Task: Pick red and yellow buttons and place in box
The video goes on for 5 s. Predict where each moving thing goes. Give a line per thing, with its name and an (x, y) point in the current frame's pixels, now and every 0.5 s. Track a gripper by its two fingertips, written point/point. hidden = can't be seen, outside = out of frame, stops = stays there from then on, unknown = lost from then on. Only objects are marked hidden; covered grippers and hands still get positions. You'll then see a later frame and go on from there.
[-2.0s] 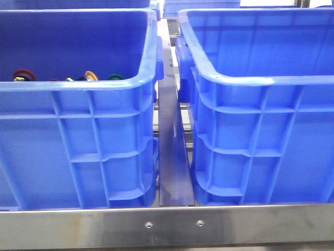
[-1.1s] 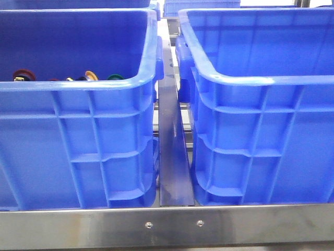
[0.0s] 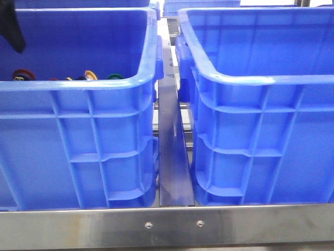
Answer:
red mushroom push button: (22, 82) (22, 82) (24, 83) (15, 38) (104, 9) (176, 11) (184, 14) stops
left gripper: (0, 54)/(21, 51) (0, 85)/(29, 83) (7, 91)/(24, 87) (7, 60)/(19, 46) (95, 31)/(107, 13) (166, 33)/(181, 10) (175, 38)/(192, 13) stops

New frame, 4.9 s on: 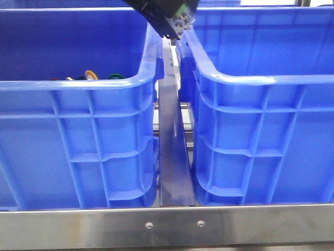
red mushroom push button: (184, 14) (184, 14) (183, 12) (225, 11) (261, 31) (275, 64) (274, 73) (271, 74) stops
left gripper: (175, 38)/(192, 13) (175, 38)/(192, 13) (154, 23)/(188, 12) (145, 16)/(187, 12) (144, 16)/(186, 12) (144, 16)/(186, 12) (144, 16)/(186, 12) (144, 16)/(186, 12) (144, 16)/(186, 12) (124, 12)/(168, 10) (76, 3)/(122, 5)
right gripper: outside (212, 6)/(210, 0) outside outside outside (267, 60)/(289, 61) (261, 64)/(286, 65) (258, 60)/(287, 61) (279, 31)/(308, 33) (308, 4)/(331, 6) outside

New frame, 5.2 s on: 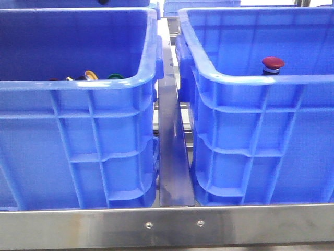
yellow mushroom push button: (82, 83) (82, 83) (82, 83) (81, 69) (80, 45) (80, 22) (105, 6) (156, 7) stops
left gripper: (56, 0)/(103, 3) (22, 32)/(68, 33) (39, 66)/(72, 70) (54, 68)/(79, 71) (61, 54)/(81, 50) (67, 40)/(83, 29) (95, 24)/(113, 10) (146, 31)/(169, 13) stops

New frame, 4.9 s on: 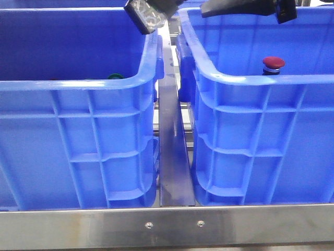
yellow mushroom push button: (156, 9) (156, 9) hidden hidden (327, 62) (320, 71) (319, 73) stops
left gripper: (146, 33)/(169, 15) (146, 33)/(169, 15) (149, 16)/(173, 6) (149, 17)/(172, 7) (149, 18)/(171, 8) (149, 18)/(171, 8) (149, 18)/(171, 8) (139, 20)/(156, 13) (120, 26)/(130, 20) outside outside
right gripper: (202, 12)/(202, 0) (197, 2)/(196, 0) outside outside (325, 46)/(333, 48) (313, 62)/(333, 63) (306, 63)/(333, 65) outside outside outside outside

